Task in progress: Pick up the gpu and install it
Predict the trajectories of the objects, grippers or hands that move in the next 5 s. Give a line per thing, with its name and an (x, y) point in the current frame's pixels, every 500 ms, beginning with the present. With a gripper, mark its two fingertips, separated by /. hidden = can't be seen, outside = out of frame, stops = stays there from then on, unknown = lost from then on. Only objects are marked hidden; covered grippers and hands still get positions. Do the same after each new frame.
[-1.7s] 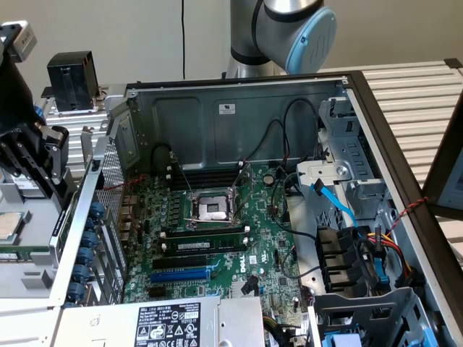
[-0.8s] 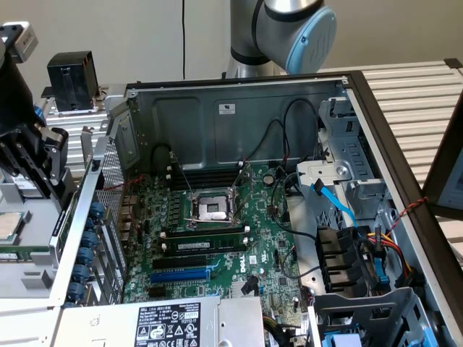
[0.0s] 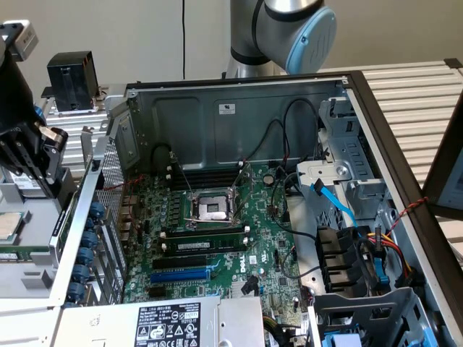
black two-finger gripper: (51, 197)/(56, 199) (48, 197)/(60, 202) (45, 198)/(63, 204) (43, 200)/(65, 205) (42, 203)/(67, 206) (45, 205)/(69, 207) (47, 208)/(71, 209) (50, 210)/(73, 210) (51, 212)/(74, 212) (53, 214)/(76, 213) (55, 215)/(77, 214)

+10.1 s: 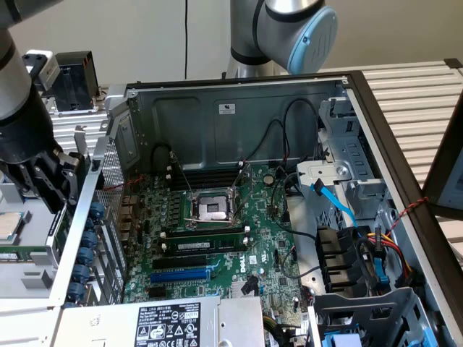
green graphics card: (69, 213) (69, 213) (69, 213) (69, 213) (69, 213) (67, 213) (66, 213) (66, 213) (64, 209) (62, 202) (58, 189)
black two-finger gripper: (55, 213)/(76, 215) (54, 214)/(75, 216) (54, 214)/(74, 216) (54, 214)/(74, 216) (54, 213)/(74, 216) (54, 213)/(72, 216) (55, 213)/(70, 216) (56, 213)/(69, 216) (55, 209)/(68, 213) (52, 202)/(65, 206) (47, 191)/(61, 195)

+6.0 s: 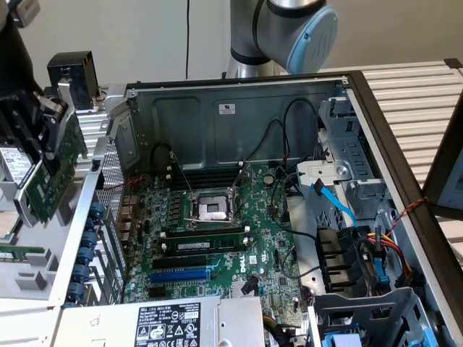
green graphics card: (51, 164) (46, 149) (41, 133) (36, 117) (37, 100) (41, 84) (47, 70) (53, 60) (58, 56) (65, 54) (82, 54)
black two-finger gripper: (38, 168)/(54, 173) (32, 152)/(48, 157) (26, 135)/(42, 141) (20, 119)/(37, 125) (21, 101)/(38, 107) (26, 82)/(44, 88) (32, 67)/(50, 73) (39, 56)/(56, 62) (45, 53)/(62, 59) (53, 51)/(70, 57) (71, 50)/(87, 55)

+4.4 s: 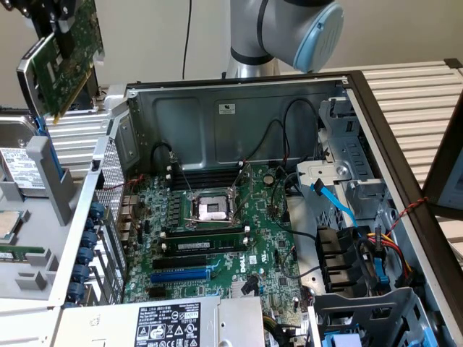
green graphics card: (62, 54) (79, 54) (97, 53) (116, 52) (134, 52) (152, 51) (170, 51) (185, 50) (192, 50) (199, 49) (202, 49)
black two-finger gripper: (49, 51)/(67, 57) (67, 50)/(84, 55) (87, 48)/(103, 53) (106, 48)/(121, 51) (125, 47)/(140, 50) (143, 46)/(159, 49) (162, 45)/(177, 48) (178, 45)/(194, 48) (185, 45)/(201, 47) (191, 44)/(208, 47) (195, 44)/(212, 47)

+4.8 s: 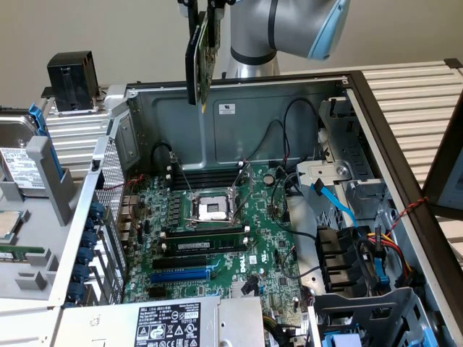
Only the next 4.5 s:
black two-finger gripper: (195, 44)/(212, 47) (195, 44)/(212, 47) (195, 45)/(211, 47) (194, 45)/(211, 47) (194, 46)/(210, 47) (193, 47)/(210, 47) (193, 48)/(209, 47) (192, 50)/(207, 47) stops

